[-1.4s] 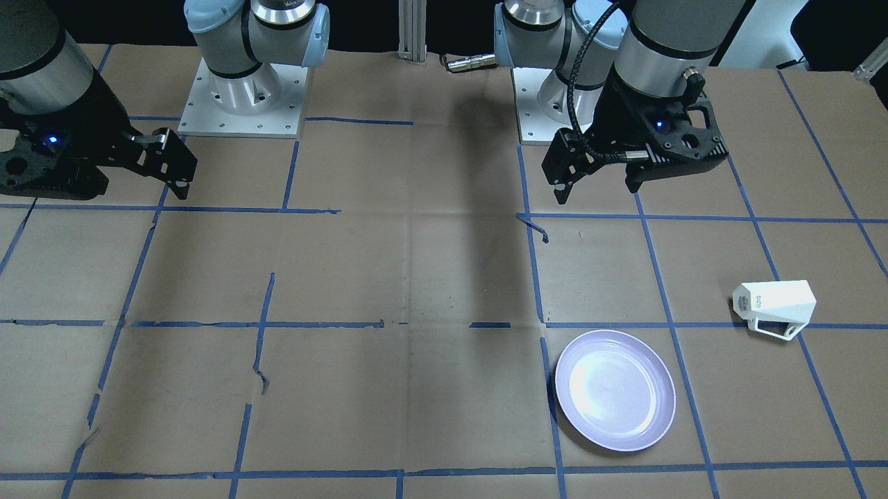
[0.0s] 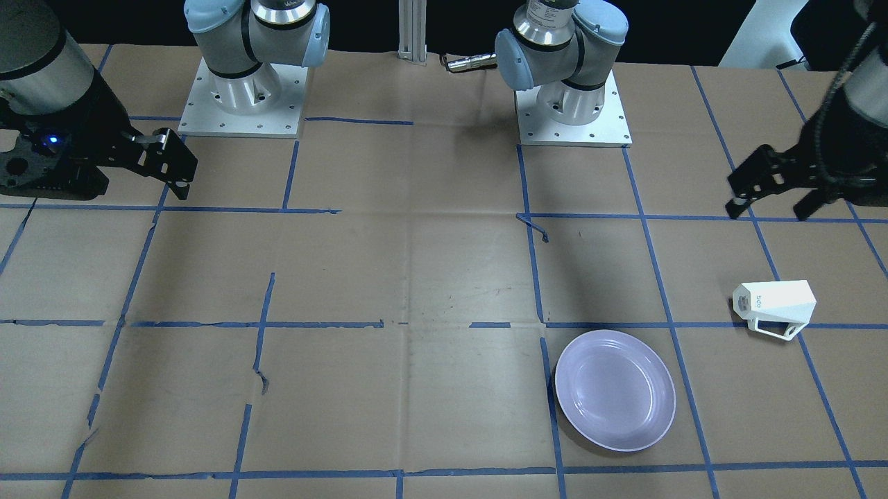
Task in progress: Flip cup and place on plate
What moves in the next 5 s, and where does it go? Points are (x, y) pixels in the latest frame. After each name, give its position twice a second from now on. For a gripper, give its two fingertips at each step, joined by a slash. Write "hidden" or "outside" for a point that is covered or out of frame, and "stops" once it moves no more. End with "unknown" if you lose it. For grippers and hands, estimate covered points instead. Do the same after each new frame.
white faceted cup with handle: (774, 304) (774, 304) (774, 304) (774, 304) (774, 304) (774, 304) (774, 304) (784, 295) (806, 277) (828, 259) (792, 284)
robot's left gripper: (784, 218)/(721, 217) outside/(856, 212) outside outside/(875, 243) (834, 293)/(832, 276) (795, 298)/(806, 280) (788, 301)/(800, 282) (791, 305)/(795, 298) (814, 293)/(816, 292) (853, 258)/(854, 257) (832, 276)/(832, 275)

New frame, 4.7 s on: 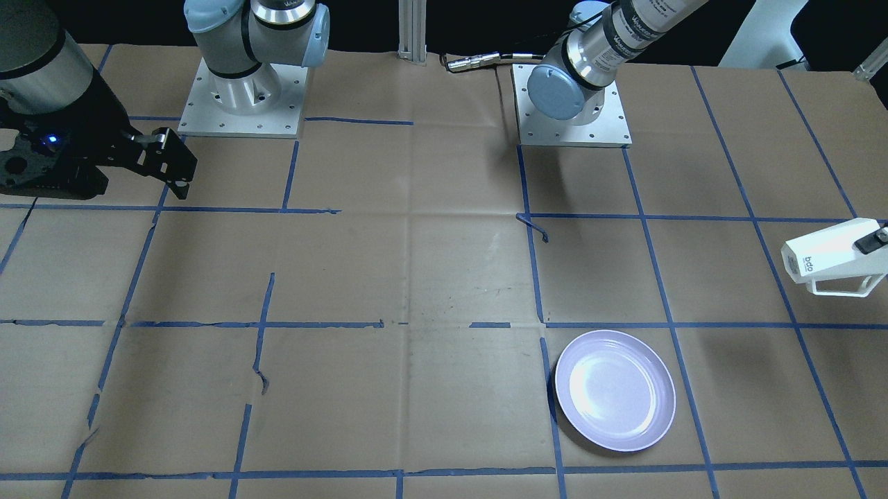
white faceted cup with handle: (835, 254) (772, 298) (709, 342) (670, 362) (632, 380) stops
robot's left gripper: (856, 255)/(857, 253) (811, 296)/(810, 295) (707, 344)/(703, 344) (645, 368)/(641, 368) (616, 394)/(612, 395) (609, 394)/(605, 394) (630, 381)/(594, 384) (649, 307)/(589, 311) (614, 232)/(550, 235) (605, 204)/(539, 208) (625, 200)/(559, 206)

